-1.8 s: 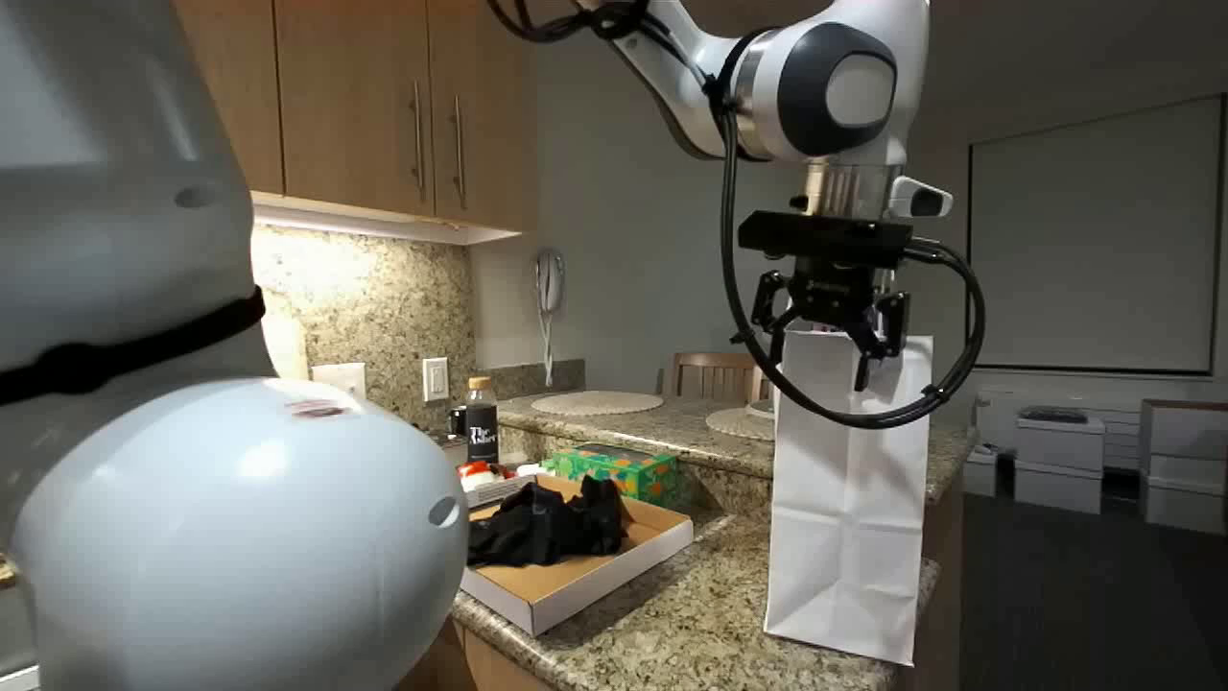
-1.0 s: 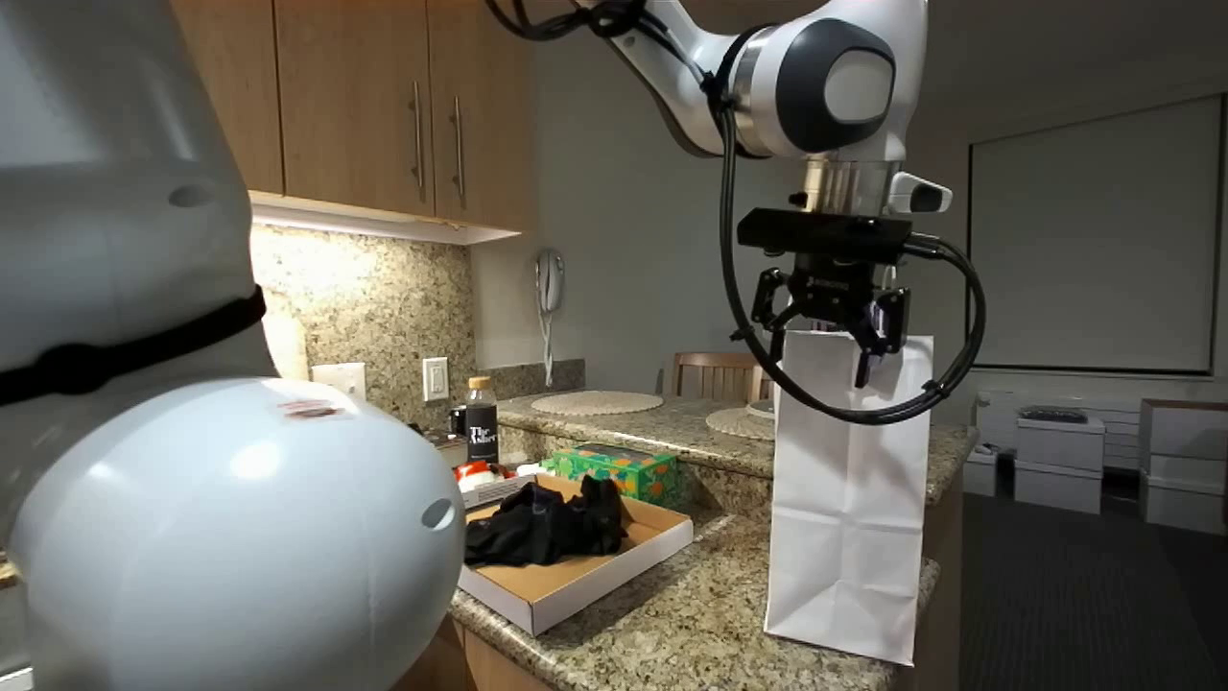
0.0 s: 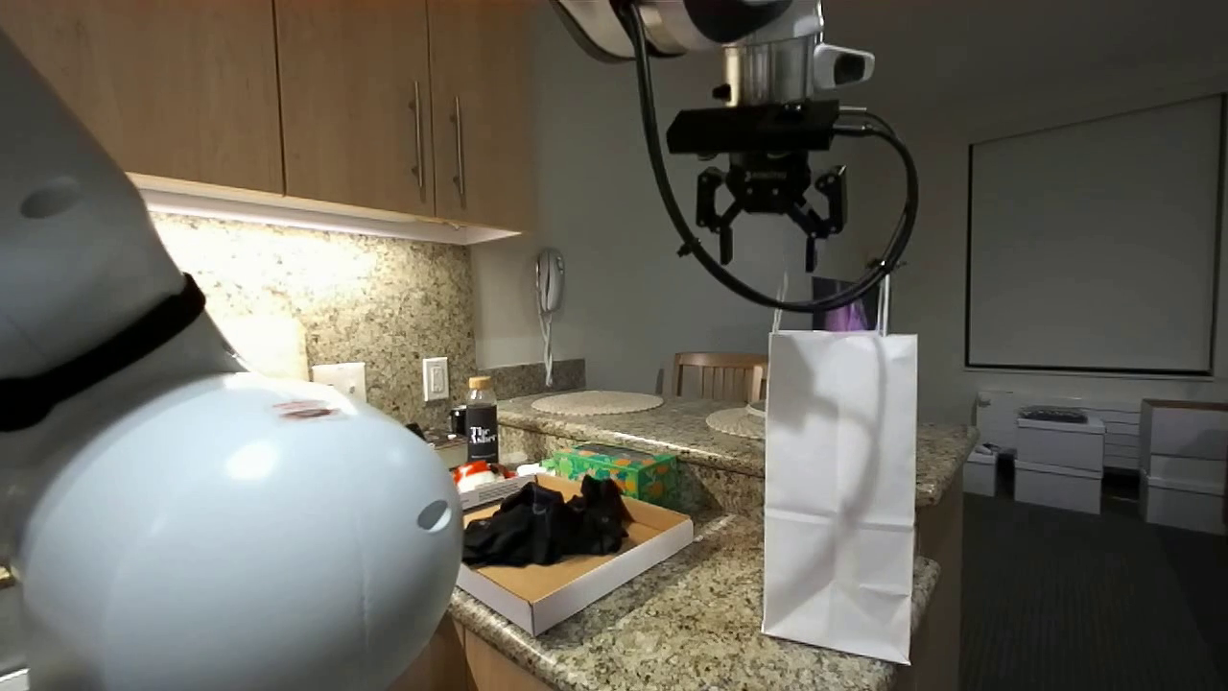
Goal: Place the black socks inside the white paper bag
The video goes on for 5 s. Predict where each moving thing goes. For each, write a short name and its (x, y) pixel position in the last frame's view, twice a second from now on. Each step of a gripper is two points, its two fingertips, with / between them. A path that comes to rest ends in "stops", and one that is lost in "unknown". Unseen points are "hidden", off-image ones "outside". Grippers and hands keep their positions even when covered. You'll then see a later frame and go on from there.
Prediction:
white paper bag: (838, 491) (840, 491) (837, 491) (829, 490) (782, 479) (793, 483) (800, 487) (792, 494) (776, 499) stops
gripper: (806, 274)/(730, 268) (832, 304)/(758, 297) (813, 373)/(741, 361) (753, 374)/(683, 357) (675, 389)/(612, 370) (702, 377)/(639, 358) (706, 394)/(639, 375) (711, 403)/(646, 388) (684, 382)/(612, 366) (725, 349)/(656, 338) (729, 218)/(666, 221)

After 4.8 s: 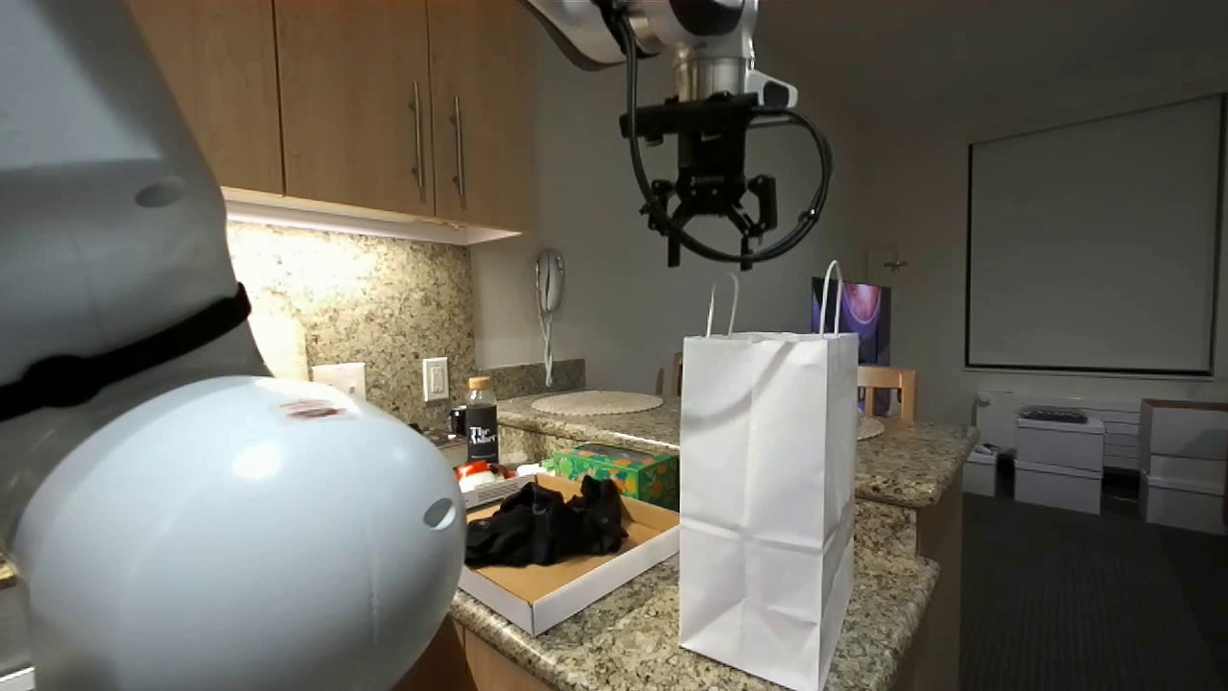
black sock: (510, 522) (510, 522) (510, 522) (511, 522) (515, 524) (520, 523) (531, 510) (543, 489) (573, 362) (617, 220) (726, 114)
gripper: (744, 274)/(678, 271) (657, 190)/(600, 196) (577, 299)/(529, 302) (586, 427)/(540, 420) (560, 499)/(514, 491) (566, 521)/(532, 518) (561, 514)/(550, 513) (554, 459)/(547, 459) (569, 332)/(563, 333) (618, 180)/(612, 182) (726, 54)/(718, 58)

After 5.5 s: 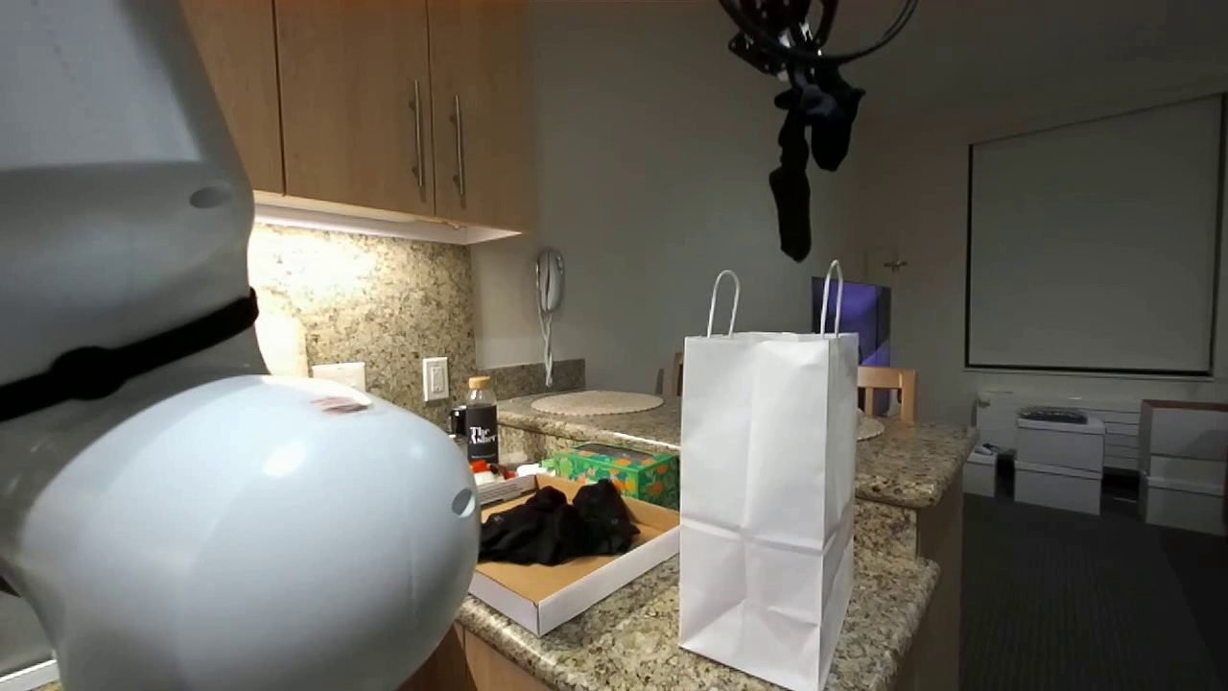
black sock: (810, 150) (797, 250) (769, 276) (767, 298) hidden hidden hidden hidden hidden hidden hidden
gripper: (814, 93)/(804, 98) (806, 195)/(796, 199) (775, 234)/(765, 237) (778, 257)/(751, 263) (765, 167)/(708, 188) (640, 216)/(586, 232) (607, 343)/(560, 345) (608, 457)/(564, 453) (575, 513)/(531, 507) (577, 522)/(553, 520) (549, 520)/(546, 519)

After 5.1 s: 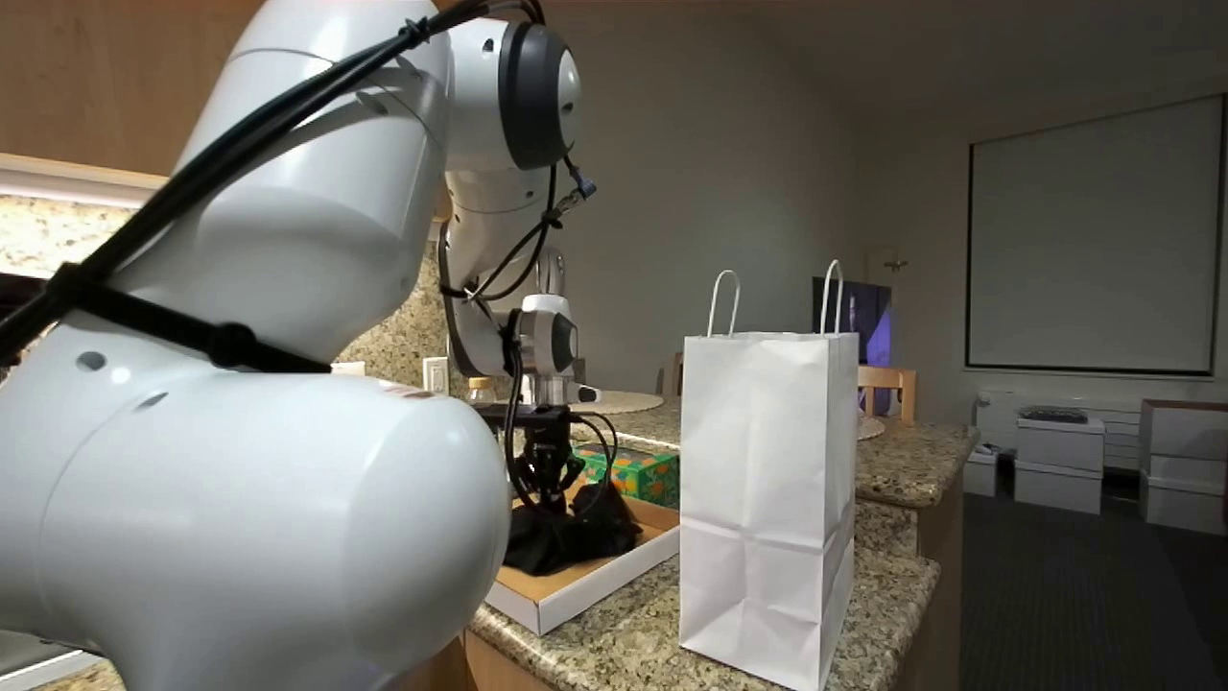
black sock: (535, 539) (566, 418) (597, 296) (633, 175) (738, 109) (796, 139) (808, 178) hidden hidden hidden hidden
gripper: (550, 515)/(547, 515) (566, 411)/(564, 411) (583, 275)/(581, 275) (647, 131)/(644, 132) (768, 37)/(764, 39) (820, 90)/(816, 92) (828, 159)/(824, 161) (819, 211)/(814, 213) (801, 175)/(764, 189) (706, 117)/(647, 142) (609, 242)/(557, 257)

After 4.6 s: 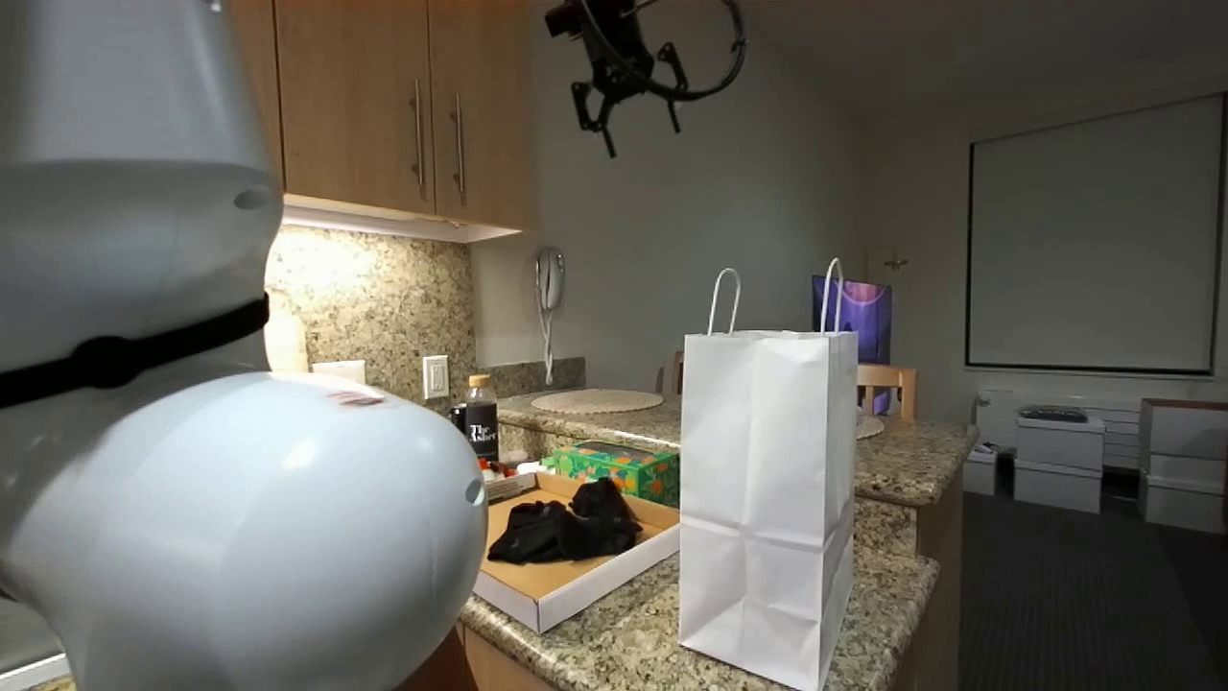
black sock: (583, 534) (583, 534) (583, 534) (583, 534) (588, 529) (589, 522) (583, 471) (591, 350) (633, 202) (704, 133) (766, 175)
gripper: (676, 136)/(618, 159) (604, 272)/(553, 285) (603, 417)/(554, 422) (591, 531)/(541, 528) (600, 526)/(573, 524) (586, 526)/(579, 526) (583, 462)/(576, 462) (586, 326)/(580, 327) (619, 171)/(613, 174) (705, 86)/(697, 90) (761, 134)/(753, 137)

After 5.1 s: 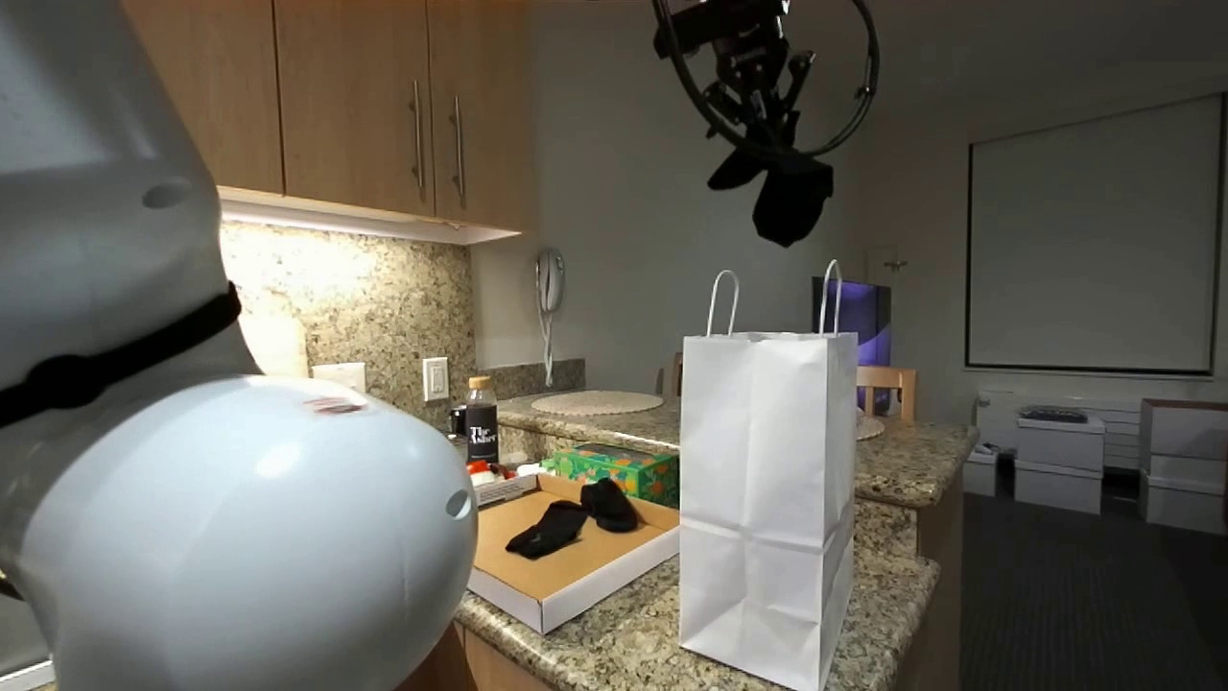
black sock: (781, 192) (782, 252) (783, 313) hidden hidden hidden hidden hidden hidden hidden hidden
gripper: (779, 150)/(770, 152) (804, 226)/(794, 226) (789, 273)/(767, 274) (766, 196)/(714, 206) (642, 215)/(587, 226) (609, 313)/(557, 319) (591, 427)/(540, 430) (582, 499)/(532, 502) (572, 531)/(535, 533) (564, 531)/(551, 532) (566, 494)/(561, 494)

